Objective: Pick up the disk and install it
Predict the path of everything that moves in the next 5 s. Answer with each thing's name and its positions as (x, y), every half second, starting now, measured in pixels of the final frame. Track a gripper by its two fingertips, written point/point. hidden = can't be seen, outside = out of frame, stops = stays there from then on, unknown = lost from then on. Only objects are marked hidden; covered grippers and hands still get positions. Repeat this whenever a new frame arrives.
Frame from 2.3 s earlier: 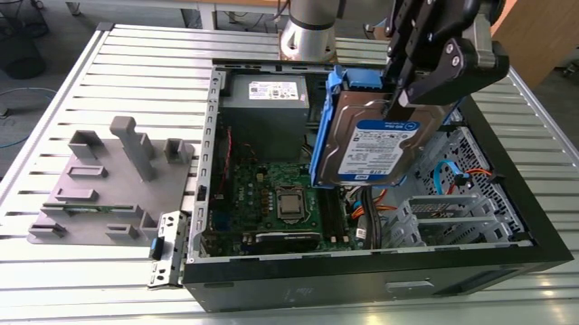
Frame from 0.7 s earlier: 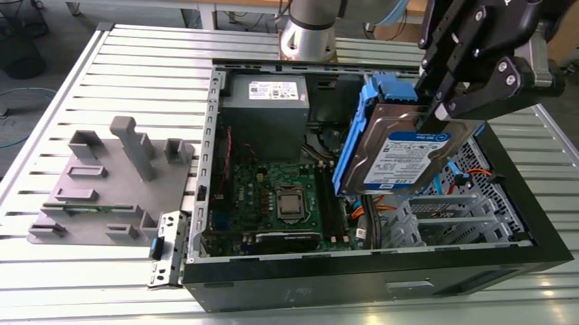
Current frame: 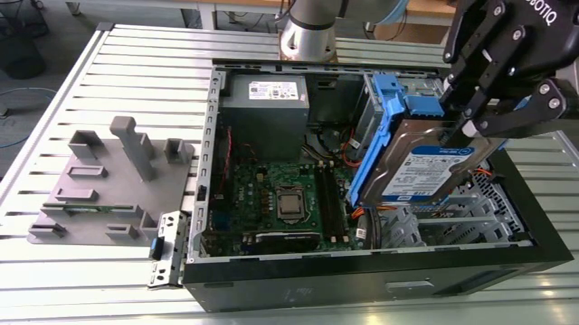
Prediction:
hard disk in blue caddy: (429, 153) (440, 155) (452, 157) (462, 159) (468, 160) (471, 158) (474, 156) (475, 155) (477, 154) stops
black two-finger gripper: (453, 144)/(446, 129) (467, 147)/(459, 132) (479, 149)/(471, 134) (490, 151)/(482, 135) (498, 152)/(489, 136) (501, 150)/(492, 135) (503, 148)/(494, 133) (506, 147)/(497, 132) (508, 146)/(499, 131) (510, 145)/(501, 130) (512, 145)/(503, 129)

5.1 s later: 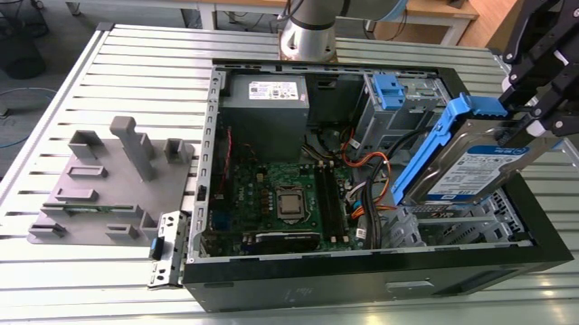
hard disk in blue caddy: (481, 153) (483, 153) (485, 154) (486, 155) (488, 155) (491, 156) (493, 158) (496, 159) (498, 160) (500, 161) (502, 162)
black two-finger gripper: (513, 144)/(504, 129) (515, 145)/(506, 130) (517, 146)/(507, 130) (519, 146)/(509, 131) (521, 147)/(511, 132) (524, 149)/(514, 133) (527, 150)/(517, 135) (529, 152)/(519, 136) (532, 153)/(522, 138) (534, 154)/(524, 139) (537, 155)/(527, 140)

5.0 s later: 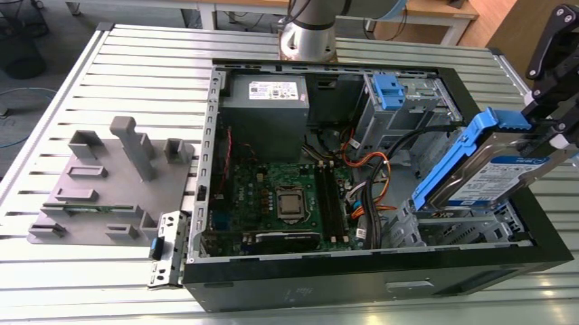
black two-finger gripper: (537, 155)/(527, 140) (535, 156)/(525, 141) (534, 157)/(524, 142) (533, 158)/(523, 142) (532, 159)/(522, 143) (531, 160)/(521, 144) stops

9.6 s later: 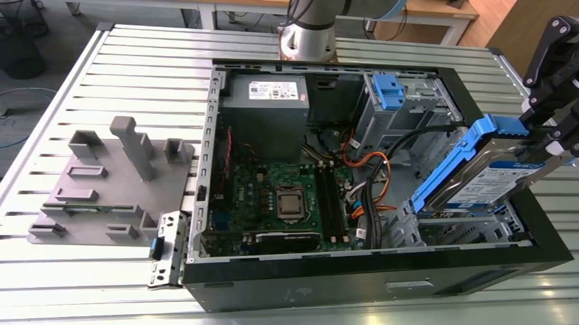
hard disk in blue caddy: (500, 166) (501, 166) (501, 166) (498, 168) (494, 172) (489, 176) (484, 180) (479, 184) (474, 188) (470, 191) (465, 195)
black two-finger gripper: (533, 161)/(523, 145) (533, 161)/(523, 145) (534, 161)/(524, 145) (530, 163)/(521, 148) (525, 167)/(516, 152) (518, 172)/(509, 157) (511, 177)/(503, 162) (505, 181)/(496, 167) (499, 186)/(491, 171) (494, 190)/(486, 175) (487, 194)/(480, 180)

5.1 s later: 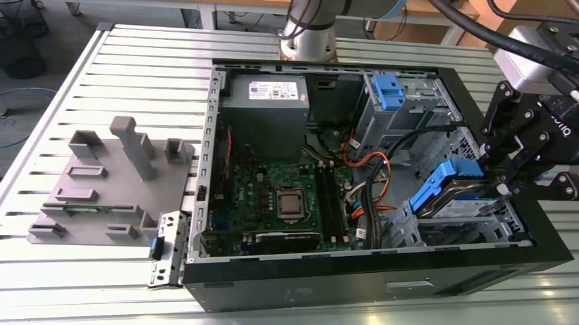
hard disk in blue caddy: (464, 196) (460, 199) (456, 203) (452, 206) (449, 208) (448, 209) (446, 211) (441, 216) (435, 221) stops
black two-finger gripper: (486, 195)/(479, 181) (481, 199)/(474, 185) (476, 203)/(469, 189) (470, 207)/(464, 193) (467, 210)/(460, 196) (465, 211)/(458, 198) (463, 213)/(456, 199) (464, 215)/(454, 194) (466, 217)/(452, 189) stops

